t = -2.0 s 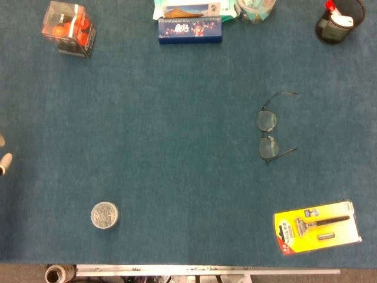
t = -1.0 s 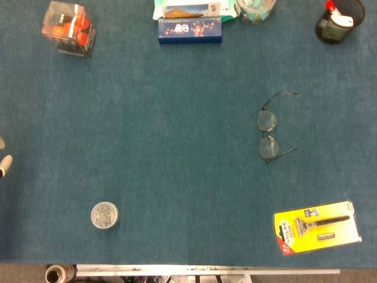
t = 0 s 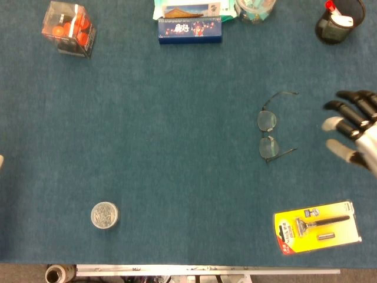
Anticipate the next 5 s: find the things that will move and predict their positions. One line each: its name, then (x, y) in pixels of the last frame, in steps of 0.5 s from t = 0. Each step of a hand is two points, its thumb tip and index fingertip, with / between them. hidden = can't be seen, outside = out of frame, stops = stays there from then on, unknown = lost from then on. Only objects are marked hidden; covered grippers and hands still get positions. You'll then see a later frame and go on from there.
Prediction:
right robot hand: (329, 143)/(324, 127) (297, 158)/(276, 137) (288, 159)/(263, 139) (285, 154)/(259, 134) (285, 150)/(259, 129) (283, 155)/(257, 135) (278, 152)/(251, 132) (274, 140)/(250, 121) (270, 132)/(247, 112) (266, 132)/(243, 110) (265, 130)/(242, 108)

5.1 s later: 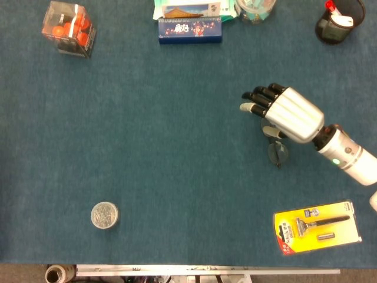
right robot hand: (265, 129)/(242, 107) (274, 105)/(254, 79) (287, 80)/(271, 49) (287, 79)/(271, 48) (287, 94)/(269, 65) (289, 111)/(269, 84) (291, 128)/(270, 102) (294, 136)/(271, 112) (294, 135)/(272, 111) (287, 135)/(266, 110) (283, 141)/(262, 117)

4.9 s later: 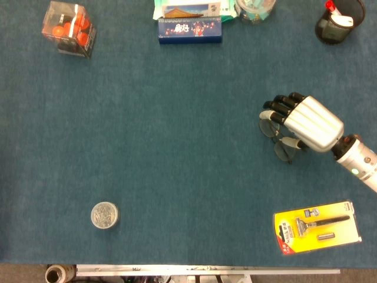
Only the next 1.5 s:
right robot hand: (282, 140)/(262, 116) (284, 144)/(262, 121) (291, 136)/(272, 110) (375, 131)/(375, 91)

